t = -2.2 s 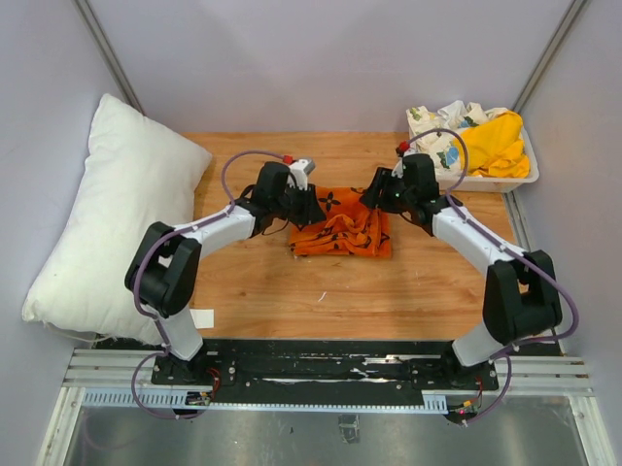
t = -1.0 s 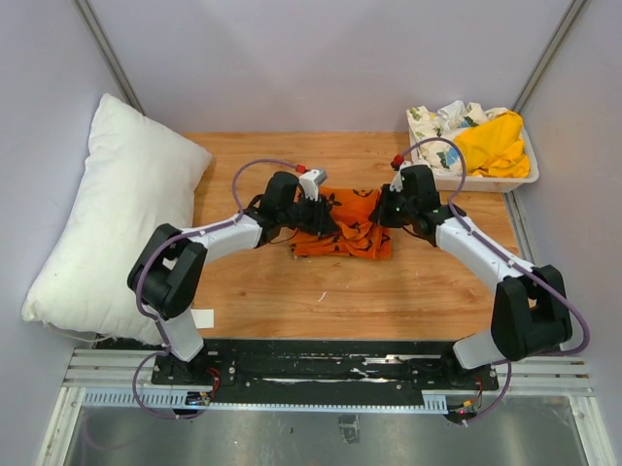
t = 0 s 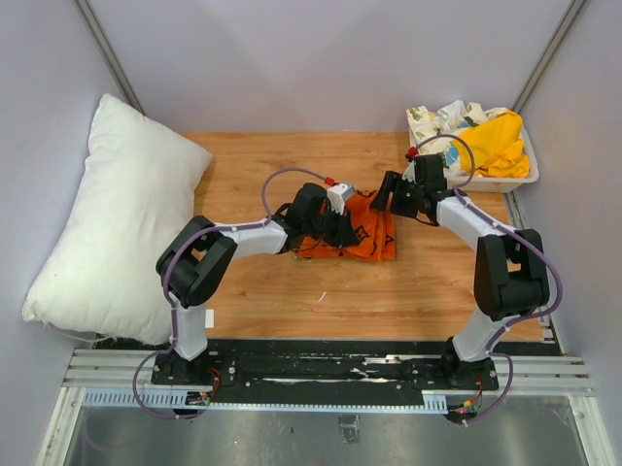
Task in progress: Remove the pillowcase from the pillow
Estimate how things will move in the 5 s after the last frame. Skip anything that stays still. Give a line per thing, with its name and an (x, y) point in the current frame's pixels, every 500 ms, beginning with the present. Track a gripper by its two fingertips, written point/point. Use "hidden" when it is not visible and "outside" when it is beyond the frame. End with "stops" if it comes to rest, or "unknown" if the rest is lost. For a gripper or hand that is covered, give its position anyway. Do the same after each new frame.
robot's left gripper: (357, 241)/(359, 242) (357, 245)/(359, 247) (357, 247)/(359, 248) (353, 229)/(356, 230) (345, 218)/(349, 220) (330, 210)/(335, 212) (326, 218)/(331, 219) (325, 218)/(329, 220) (322, 222)/(327, 224) (320, 223)/(325, 225) (322, 216)/(326, 218)
robot's right gripper: (370, 206)/(389, 211) (367, 212)/(380, 216) (364, 210)/(373, 213) (369, 197)/(371, 198) (377, 207)/(391, 212) (382, 187)/(406, 193) (366, 196)/(386, 201) (364, 199)/(381, 203) (366, 221)/(381, 225) (374, 212)/(374, 212) (384, 235)/(385, 236)

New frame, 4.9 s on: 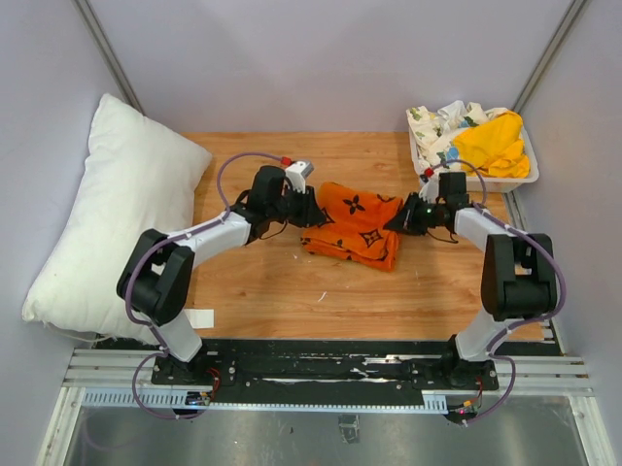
orange patterned pillowcase: (354, 225) (358, 230) (358, 231) (357, 229) (356, 229) (357, 229) (352, 232) (331, 234) (314, 234) stops
robot's left gripper: (321, 217)/(326, 218) (325, 202)/(331, 205) (352, 196)/(352, 196) (338, 206)/(338, 206) (320, 183)/(332, 185) (329, 229)/(345, 232) (319, 234)/(337, 236) (304, 183)/(325, 186) (295, 211)/(318, 217) (297, 245)/(320, 251) (290, 246)/(319, 251)
robot's right gripper: (385, 227)/(386, 228) (383, 229)/(402, 238) (377, 202)/(378, 202) (385, 216)/(385, 217) (388, 206)/(391, 208) (380, 179)/(387, 180) (384, 210)/(390, 210) (349, 252)/(356, 253) (352, 233)/(375, 238) (365, 247)/(390, 252) (364, 248)/(389, 253)

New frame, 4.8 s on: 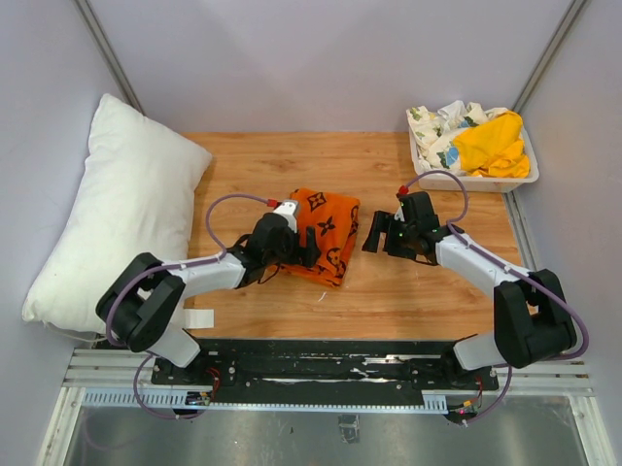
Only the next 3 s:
orange patterned pillowcase: (315, 236) (315, 230) (261, 207) (253, 195) (246, 183) (243, 179) (243, 179)
robot's left gripper: (292, 247)/(320, 253) (290, 240)/(319, 243) (241, 223)/(270, 217) (227, 190)/(256, 187) (217, 176)/(248, 177) (179, 122)/(218, 119) (192, 178)/(226, 176)
robot's right gripper: (364, 248)/(389, 253) (364, 249)/(390, 253) (363, 244)/(389, 248) (359, 244)/(385, 248) (356, 243)/(383, 246) (373, 199)/(404, 199) (400, 203)/(436, 205)

